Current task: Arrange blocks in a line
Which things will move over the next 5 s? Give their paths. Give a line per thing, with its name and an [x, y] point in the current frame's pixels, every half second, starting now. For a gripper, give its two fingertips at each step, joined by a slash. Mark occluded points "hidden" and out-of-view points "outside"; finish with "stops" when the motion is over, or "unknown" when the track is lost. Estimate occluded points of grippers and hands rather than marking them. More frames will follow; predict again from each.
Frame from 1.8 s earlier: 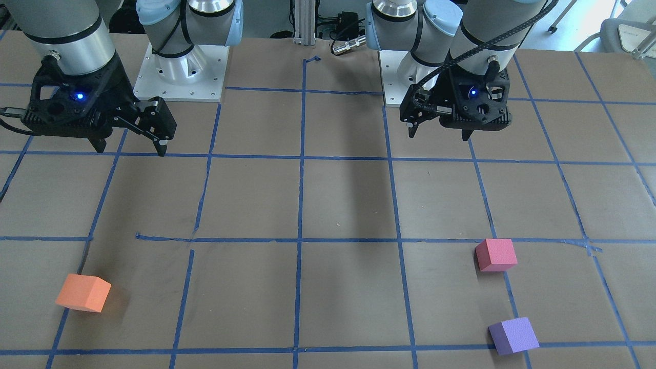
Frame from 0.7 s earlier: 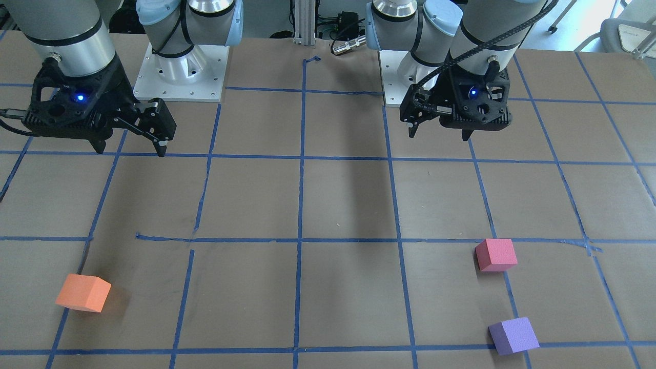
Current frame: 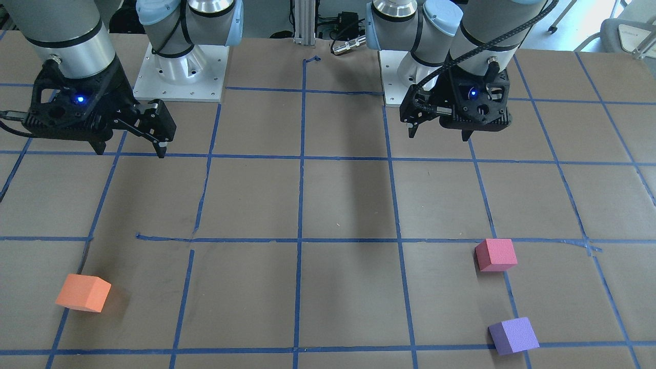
orange block: [84, 293] [84, 293] [84, 293] [84, 293] [84, 293] [84, 293] [84, 293] [132, 294] [208, 294] [283, 295] [313, 295]
robot's right gripper: [161, 155]/[105, 151] [116, 218]/[61, 211] [88, 299]/[42, 291] [93, 309]/[49, 301] [96, 306]/[52, 300] [101, 302]/[61, 297] [97, 301]/[70, 297] [142, 304]/[113, 305] [253, 292]/[225, 297] [319, 291]/[292, 296] [331, 300]/[305, 302]

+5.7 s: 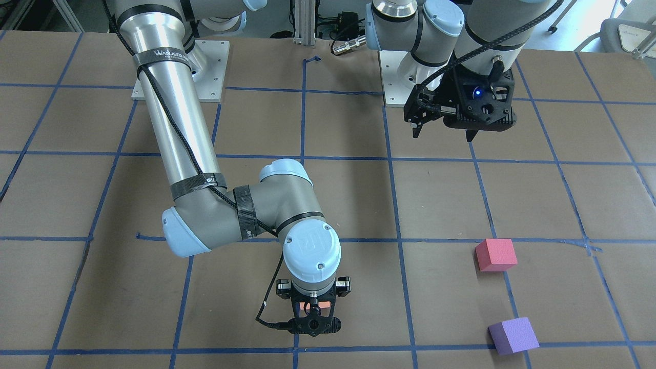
orange block: [314, 293] [314, 293] [314, 293] [314, 293] [314, 293] [314, 293] [314, 293] [314, 293] [314, 293] [322, 294] [383, 300]
robot's left gripper: [465, 139]/[416, 136] [476, 145]/[426, 143] [489, 155]/[440, 154] [488, 166]/[440, 166] [446, 211]/[399, 215] [380, 264]/[335, 266] [344, 297]/[301, 300] [335, 298]/[295, 305] [331, 295]/[295, 302] [327, 293]/[303, 297] [389, 305]/[364, 309]
robot's right gripper: [327, 294]/[302, 295] [326, 294]/[300, 294] [332, 293]/[294, 295] [311, 278]/[266, 278] [241, 225]/[190, 219] [196, 161]/[143, 153] [186, 132]/[129, 126] [186, 130]/[129, 124] [191, 134]/[136, 128] [193, 137]/[138, 131] [198, 155]/[145, 148]

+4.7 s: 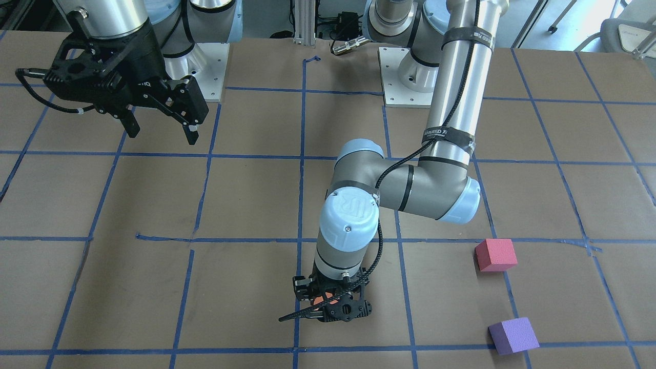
orange block: [326, 294] [420, 302] [502, 302] [512, 291] [512, 288] [508, 287] [505, 286] [502, 285] [500, 284] stops
robot's left gripper: [339, 298]/[315, 302] [428, 306]/[403, 311] [512, 305]/[487, 310] [525, 295]/[501, 299] [524, 292]/[501, 295] [518, 292]/[495, 294] [515, 291]/[493, 294] [511, 289]/[490, 291] [516, 288]/[487, 291] [525, 285]/[493, 288] [510, 258]/[471, 257]
robot's right gripper: [193, 141]/[139, 135] [198, 159]/[146, 152] stops

